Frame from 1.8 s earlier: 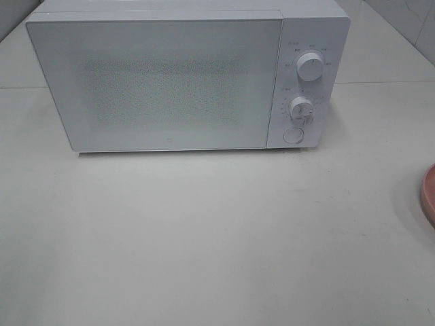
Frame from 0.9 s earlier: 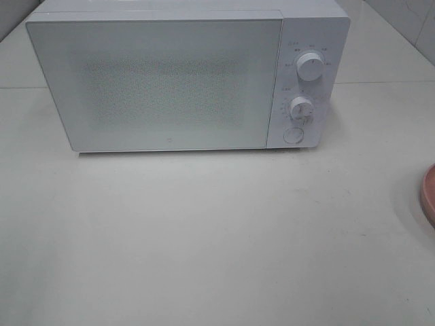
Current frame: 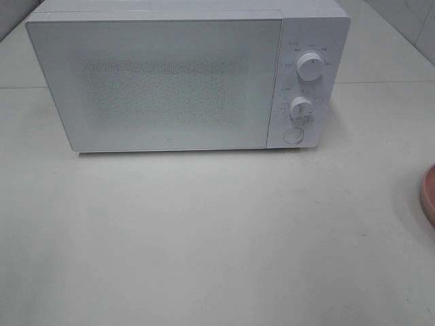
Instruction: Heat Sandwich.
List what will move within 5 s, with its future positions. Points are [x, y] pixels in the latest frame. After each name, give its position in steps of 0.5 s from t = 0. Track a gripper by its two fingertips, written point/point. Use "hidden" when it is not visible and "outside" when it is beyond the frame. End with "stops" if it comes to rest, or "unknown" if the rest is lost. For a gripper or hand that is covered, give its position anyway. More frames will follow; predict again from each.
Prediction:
black robot gripper: outside outside outside [374, 91]/[380, 83] [349, 113]/[354, 105] [324, 135]/[329, 127] [315, 145]/[320, 137] [318, 147]/[323, 138] [321, 150]/[325, 141] [326, 160]/[328, 153] [331, 167]/[331, 161]

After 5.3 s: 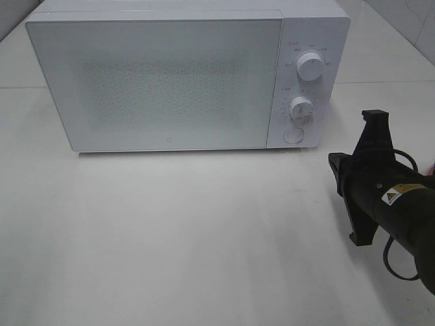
white microwave door: [162, 85] [162, 85] [162, 85] [162, 85] [161, 88] [150, 108] [115, 147] [96, 160] stops
black robot gripper: [331, 162]/[331, 156] [302, 151]/[302, 145] [291, 145]/[291, 138] [293, 139]/[293, 134] [292, 138]/[292, 132] [290, 137]/[290, 131] [290, 137]/[290, 131] [290, 138]/[290, 132] [293, 138]/[293, 133] [299, 148]/[300, 143] [305, 164]/[308, 160]

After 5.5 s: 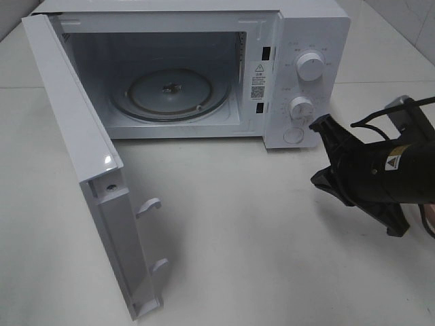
black robot gripper: [312, 181]/[316, 177] [334, 205]/[339, 202] [357, 217]/[365, 212] [383, 210]/[394, 201] [410, 202]/[423, 190] [413, 208]/[434, 191] [402, 221]/[434, 200] [397, 223]/[434, 203] [413, 226]/[434, 211] [426, 225]/[434, 216] [431, 225]/[434, 218]

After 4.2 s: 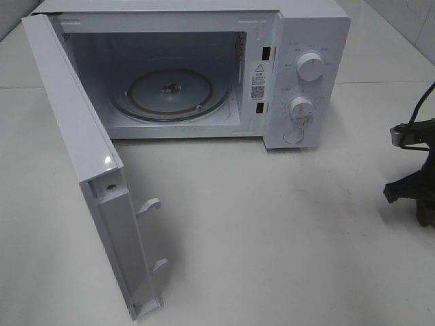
pink plate: hidden hidden hidden hidden hidden hidden hidden hidden [402, 195] [353, 194] [297, 184]
white bread sandwich: hidden hidden hidden hidden hidden hidden hidden hidden [402, 176] [354, 175] [296, 167]
black robot gripper: [423, 225]/[434, 215] [428, 225]/[434, 217] [432, 225]/[434, 219] [434, 225]/[434, 219] [434, 217]/[434, 211] [434, 221]/[434, 214] [422, 225]/[423, 217] [409, 230]/[412, 219] [391, 238]/[396, 225] [359, 239]/[362, 225] [318, 226]/[322, 212]

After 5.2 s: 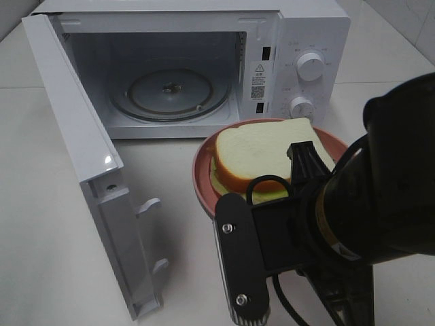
pink plate: [273, 179] [260, 165] [247, 154] [241, 157] [226, 153] [204, 142] [184, 128] [166, 117] [164, 109] [170, 99] [174, 90]
white bread sandwich: [271, 162] [254, 149] [240, 139] [234, 143] [221, 139] [200, 129] [181, 116] [164, 107] [163, 98] [170, 90] [173, 81]
black robot gripper: [301, 219]/[305, 205] [295, 204]/[300, 190] [291, 191]/[296, 177] [293, 189]/[297, 175] [278, 183]/[283, 170] [251, 170]/[256, 158] [224, 154]/[228, 142] [203, 142]/[207, 130] [192, 131]/[196, 120] [194, 121]/[198, 110] [193, 111]/[196, 101]

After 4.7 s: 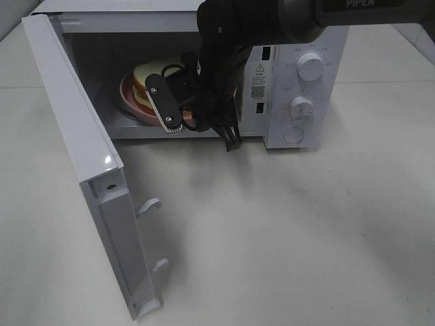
black robot gripper: [194, 114]/[197, 104] [192, 109]/[196, 99] [191, 104]/[194, 95] [190, 116]/[192, 89] [198, 125]/[200, 88] [214, 131]/[217, 91] [230, 137]/[233, 95] [254, 146]/[261, 112] [288, 165]/[298, 138] [348, 194]/[360, 174] [398, 200]/[415, 190]

